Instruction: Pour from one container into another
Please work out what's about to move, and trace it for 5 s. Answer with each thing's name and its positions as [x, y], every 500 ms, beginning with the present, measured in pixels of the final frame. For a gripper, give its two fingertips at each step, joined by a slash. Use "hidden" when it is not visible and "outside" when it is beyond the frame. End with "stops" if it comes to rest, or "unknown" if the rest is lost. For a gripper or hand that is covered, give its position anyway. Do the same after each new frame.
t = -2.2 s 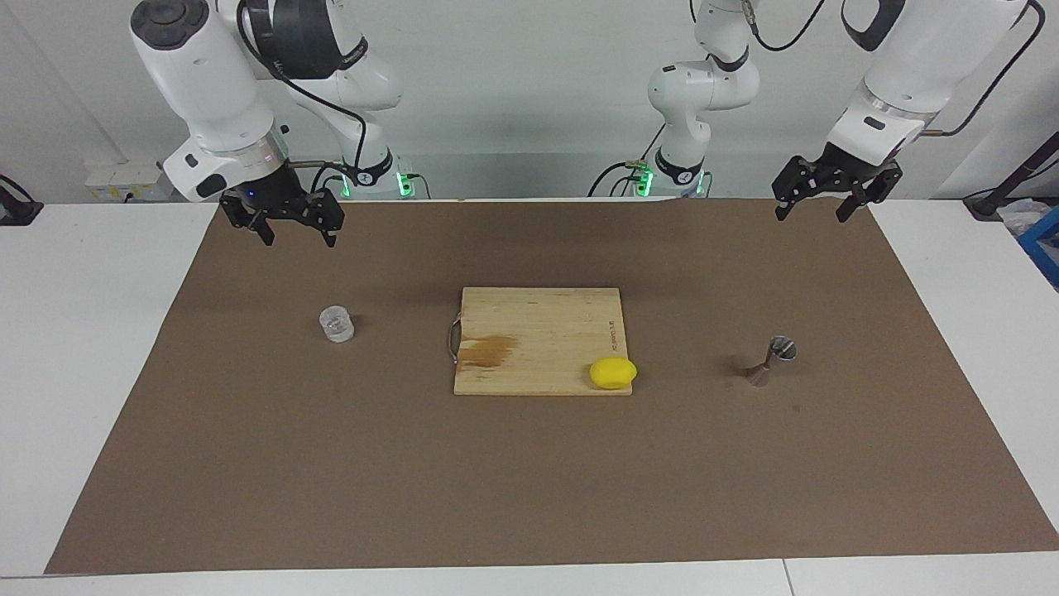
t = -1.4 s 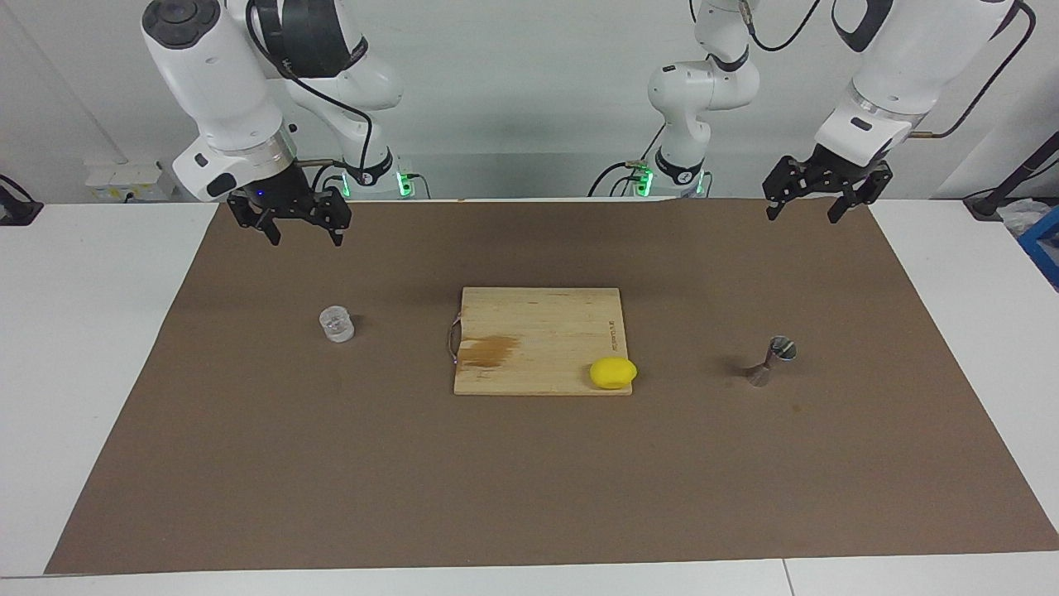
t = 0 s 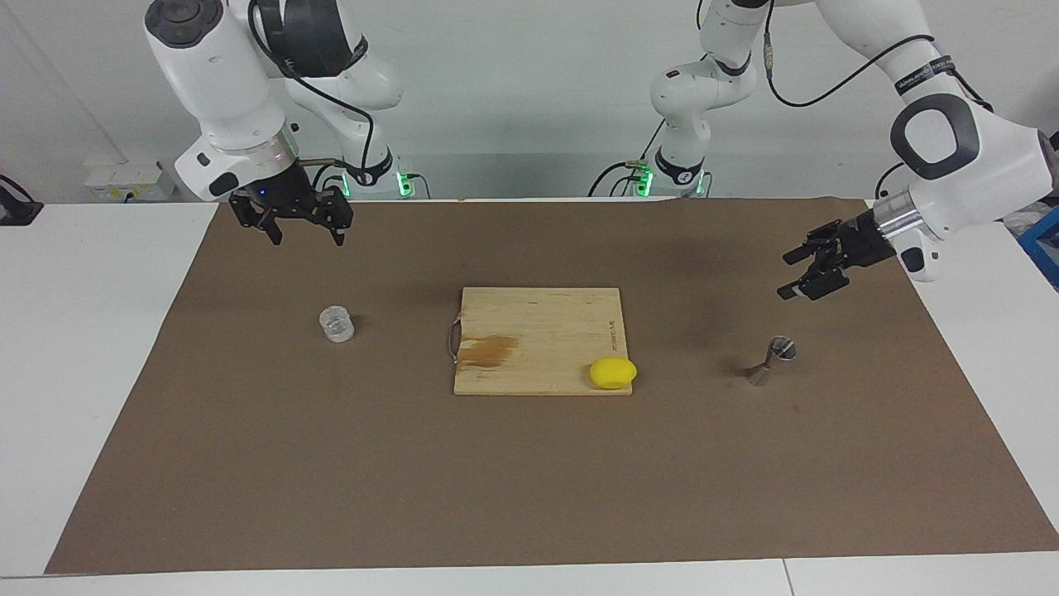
metal jigger: [771, 361] [771, 361] [771, 361] [771, 361] [771, 361] [771, 361] [771, 361] [772, 362] [756, 364] [679, 358] [572, 342]
robot's left gripper: [784, 294]/[788, 262] [805, 321]/[781, 282] [817, 351]/[780, 313] [811, 363]/[773, 326] [804, 367]/[768, 332] [801, 366]/[768, 335] [805, 372]/[770, 342] [804, 372]/[772, 346] [789, 369]/[767, 350] [705, 368]/[687, 343] [575, 350]/[562, 325]

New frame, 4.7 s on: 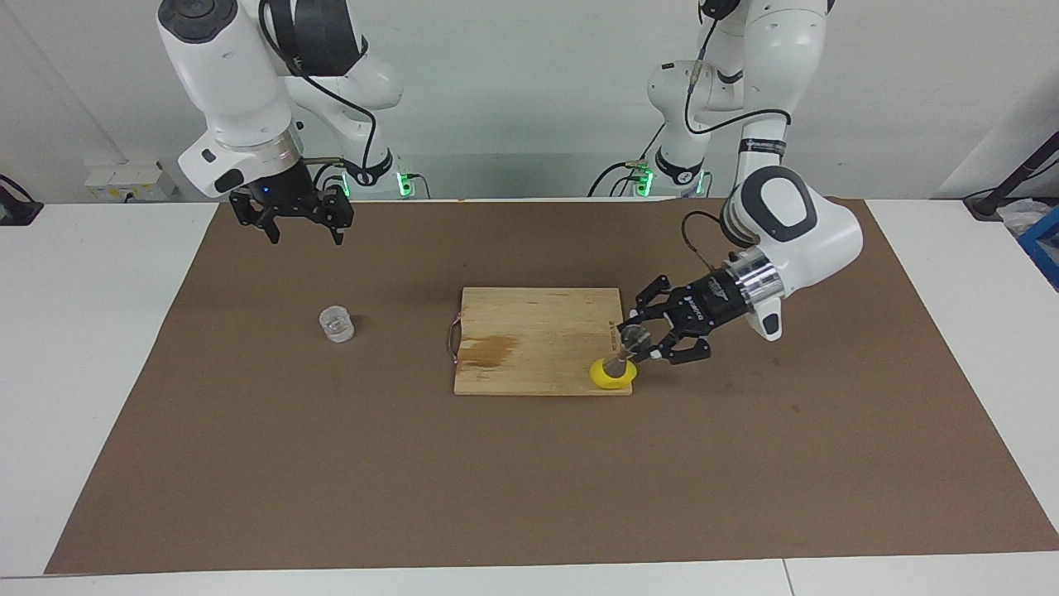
metal jigger: [624, 353] [523, 331] [495, 331] stops
robot's left gripper: [636, 358]/[622, 332] [522, 337]/[511, 313] [493, 334]/[485, 313] [486, 332]/[479, 312] [483, 334]/[477, 314] [482, 334]/[476, 313] [485, 336]/[474, 300] [495, 319]/[480, 283] [571, 334]/[560, 305] [687, 320]/[699, 294] [735, 283]/[781, 271]
robot's right gripper: [278, 238]/[337, 240] [278, 238]/[337, 240] [278, 238]/[337, 240] [276, 240]/[335, 241] [275, 249]/[332, 251] [287, 249]/[332, 268] [309, 260]/[328, 294] [316, 287]/[319, 325] [318, 299]/[312, 337] [316, 300]/[311, 337] [325, 313]/[319, 348]

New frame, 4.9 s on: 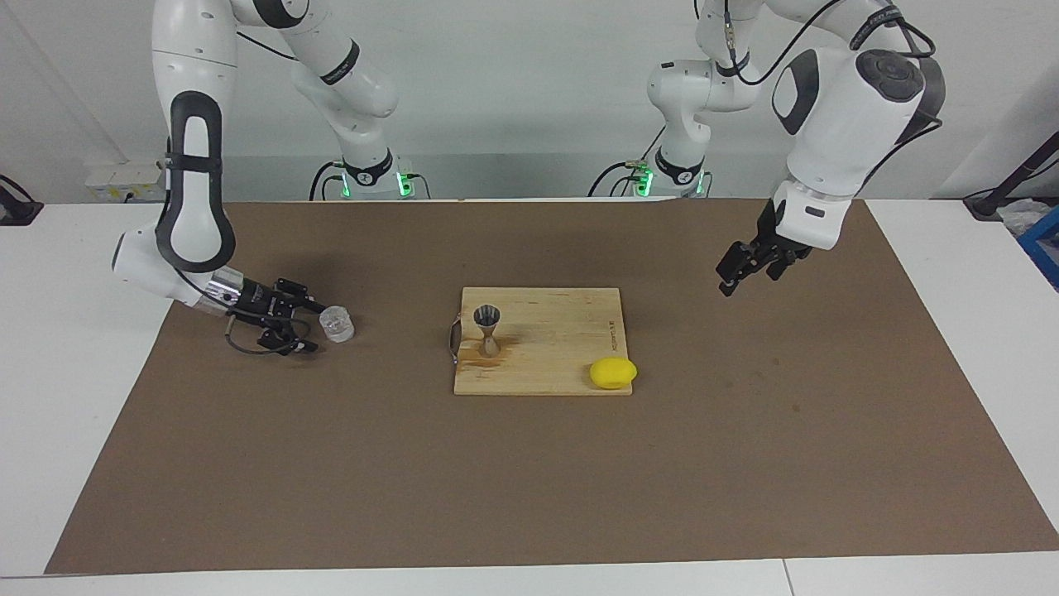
small clear glass: [336, 324] [336, 324] [337, 324] [344, 323] [370, 325] [407, 329] [440, 325] [462, 321] stops
robot's left gripper: [730, 290]/[773, 275] [760, 238]/[815, 238] [763, 231]/[819, 231] [778, 218]/[834, 218] stops
robot's right gripper: [323, 312]/[316, 348] [346, 314]/[340, 349] [349, 318]/[345, 347] [351, 322]/[348, 341] [382, 324]/[379, 345] [418, 332]/[414, 354] [447, 327]/[444, 350] [464, 324]/[462, 346] [464, 321]/[465, 343] [462, 316]/[466, 338] [455, 312]/[462, 333]

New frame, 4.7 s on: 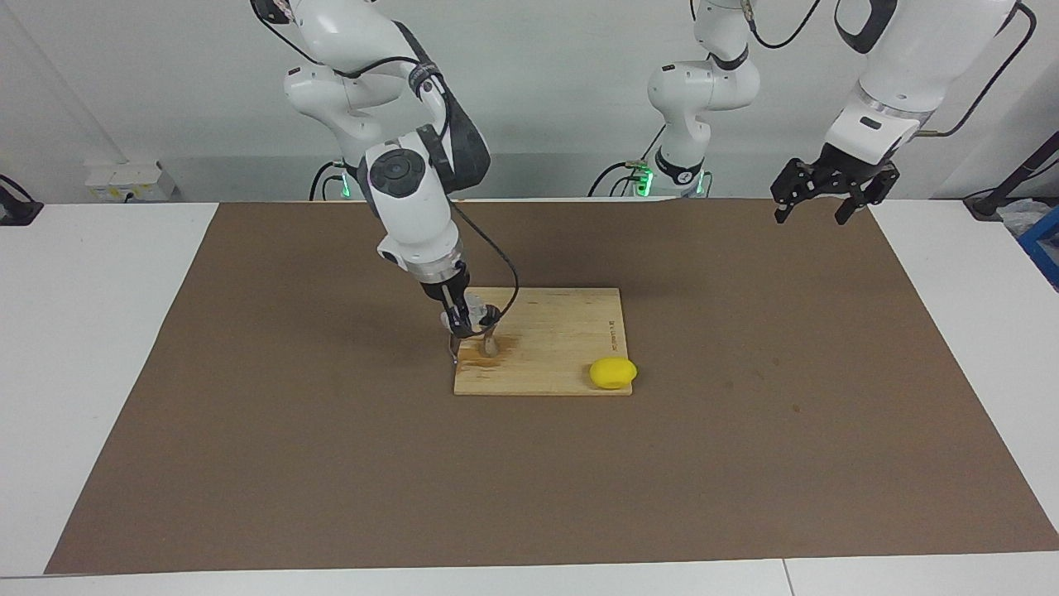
small clear glass: [465, 316] [462, 315] [459, 315] [456, 314] [453, 313] [453, 312] [454, 310] [425, 319] [387, 326] [353, 328] [340, 328]
robot's right gripper: [462, 314]/[467, 335] [458, 311]/[466, 331] [455, 312]/[464, 332] [452, 312]/[462, 331] [448, 311]/[459, 330] [453, 309]/[462, 329] [454, 309]/[457, 331] [436, 318]/[433, 343] [393, 328]/[388, 352] [367, 325]/[363, 347] [352, 324]/[350, 345]

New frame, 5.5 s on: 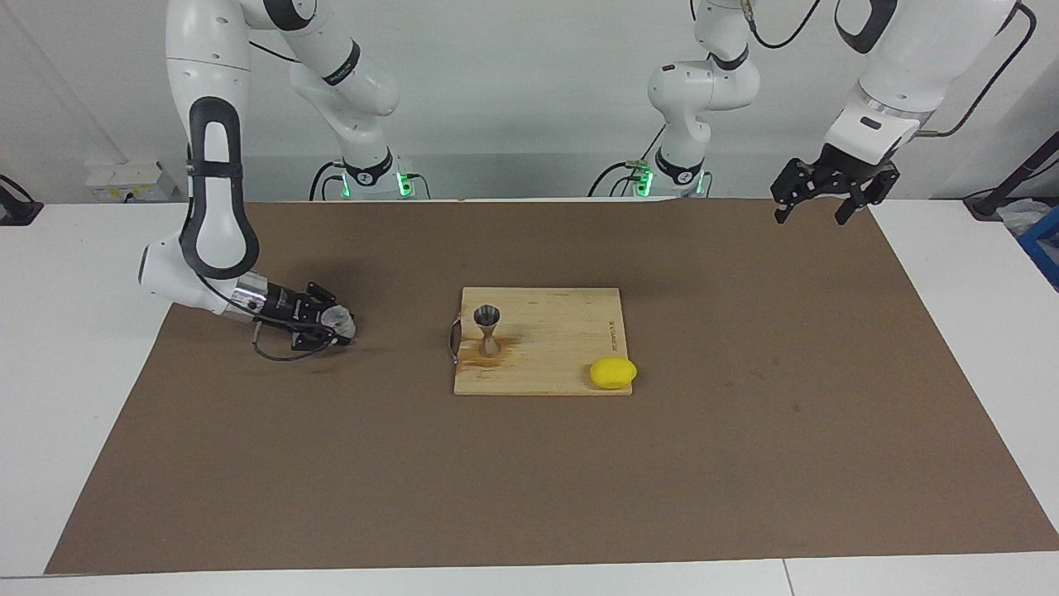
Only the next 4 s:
robot's right gripper: [352, 320]/[349, 342] [329, 312]/[319, 348] [295, 305]/[284, 340] [293, 292]/[303, 323] [329, 282]/[365, 300] [319, 267]/[368, 278] [302, 256]/[357, 263] [289, 241]/[346, 246] [279, 239]/[335, 245]

